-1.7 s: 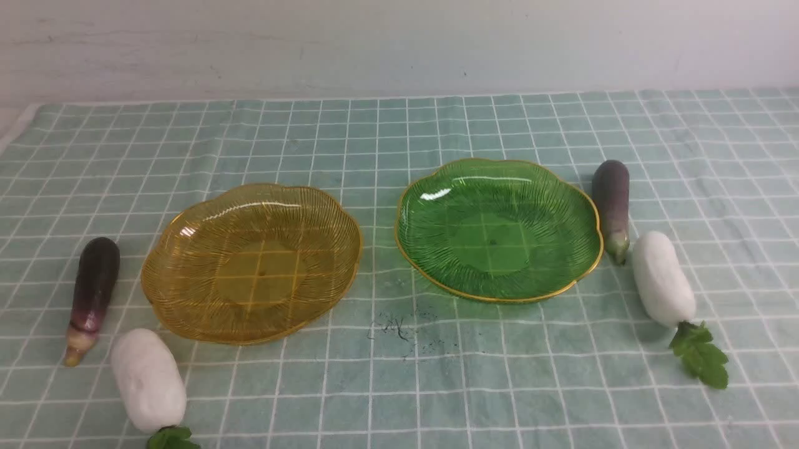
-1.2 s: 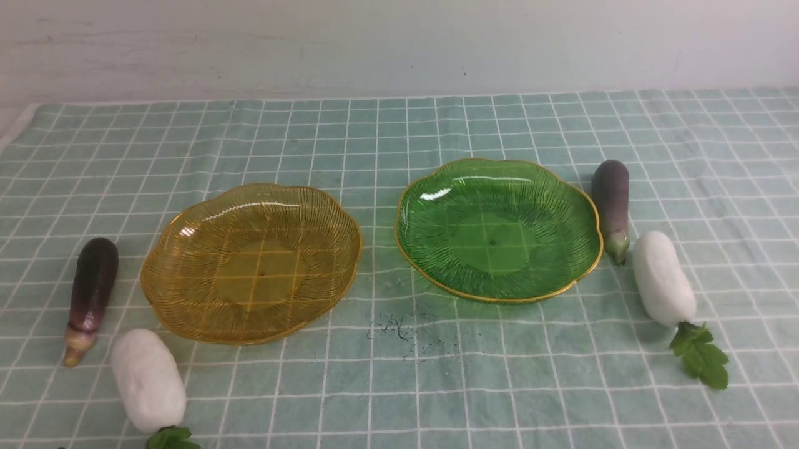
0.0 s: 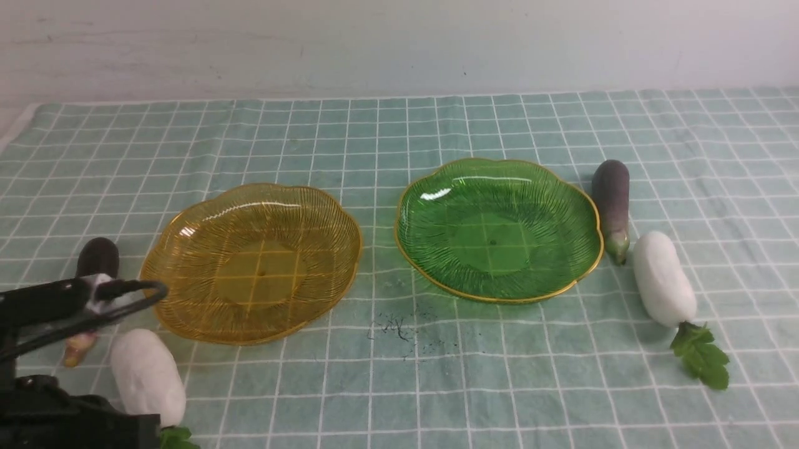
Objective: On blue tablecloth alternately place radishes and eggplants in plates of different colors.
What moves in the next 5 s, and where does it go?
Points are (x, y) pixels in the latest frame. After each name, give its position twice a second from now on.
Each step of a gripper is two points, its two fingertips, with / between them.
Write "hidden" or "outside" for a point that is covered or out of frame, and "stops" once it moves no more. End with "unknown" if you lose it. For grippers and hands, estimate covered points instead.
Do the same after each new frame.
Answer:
white radish with green leaves: (152, 393) (152, 393) (152, 393) (147, 380) (141, 310) (210, 236) (207, 235) (219, 255) (228, 272) stops
white radish with green leaves: (674, 301) (674, 301) (674, 301) (674, 301) (674, 301) (674, 301) (681, 240) (500, 209) (338, 214) (290, 250) (280, 266)
robot's left gripper: (136, 436)/(136, 436) (109, 380)/(110, 380) (118, 390)/(176, 374) (130, 412)/(181, 397) (118, 303)/(172, 297) (194, 239)/(238, 241) (191, 248)/(235, 253) (186, 247)/(237, 251) (117, 220)/(161, 226) (17, 221)/(19, 221) (49, 266)/(83, 258)
robot's right gripper: outside outside (741, 322)/(741, 322) (736, 317)/(736, 317) (728, 263)/(747, 264) (645, 272)/(701, 269) (666, 265)/(708, 262) (414, 161)/(451, 161) (316, 194)/(351, 198) (272, 208)/(317, 217) (376, 100)/(416, 103)

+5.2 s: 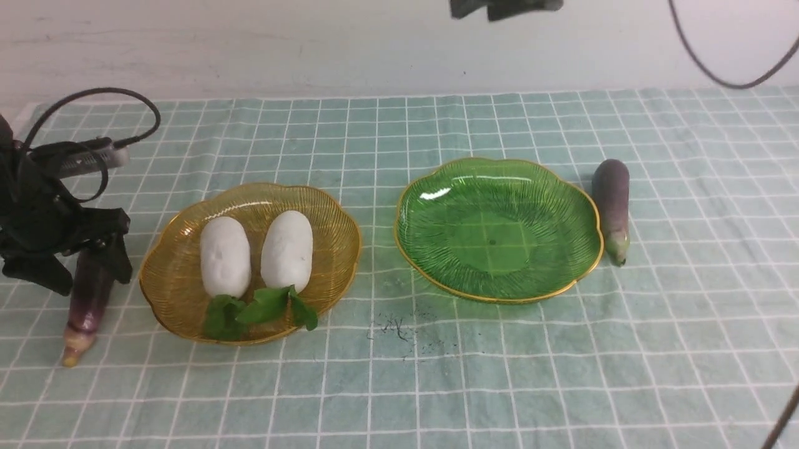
purple eggplant with tan stem: (91, 297) (99, 296) (89, 298) (306, 217) (450, 185) (470, 215) (469, 226) (465, 227) (461, 228) stops
purple eggplant with green stem: (612, 207) (612, 207) (612, 207) (612, 207) (612, 207) (627, 180) (643, 133) (569, 176) (494, 220) (494, 220) (488, 222)
robot's left gripper: (70, 287)/(122, 278) (56, 292)/(110, 286) (60, 280)/(88, 275) (325, 169)/(350, 167) (457, 218)/(481, 218) (430, 230)/(468, 230) (335, 120)/(335, 120) (228, 172)/(228, 172) (144, 303)/(144, 303) (148, 274)/(148, 274) (127, 263)/(127, 263)
robot's right gripper: (459, 6)/(489, 8) outside outside (725, 46)/(737, 47) (620, 171)/(662, 184) (598, 207)/(622, 213) (619, 78)/(646, 86) (525, 177)/(562, 185) (586, 78)/(610, 82) outside outside

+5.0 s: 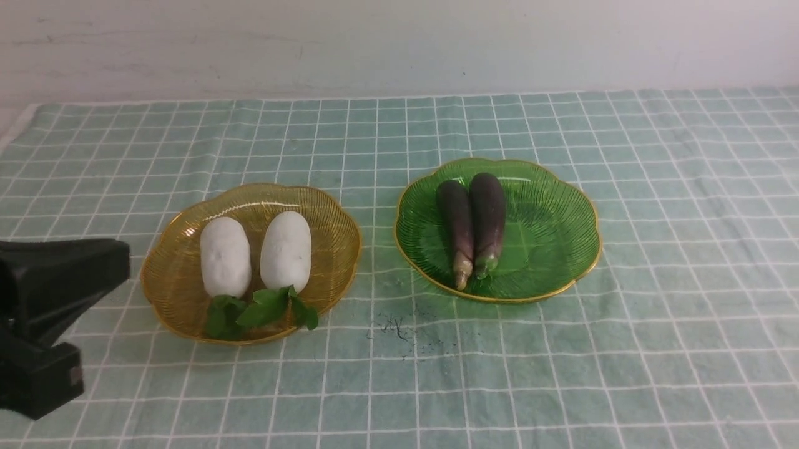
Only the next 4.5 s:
robot's left gripper: (127, 263)/(127, 263) (57, 324)/(57, 324) (63, 345)/(63, 345) (46, 423)/(46, 423) outside stops

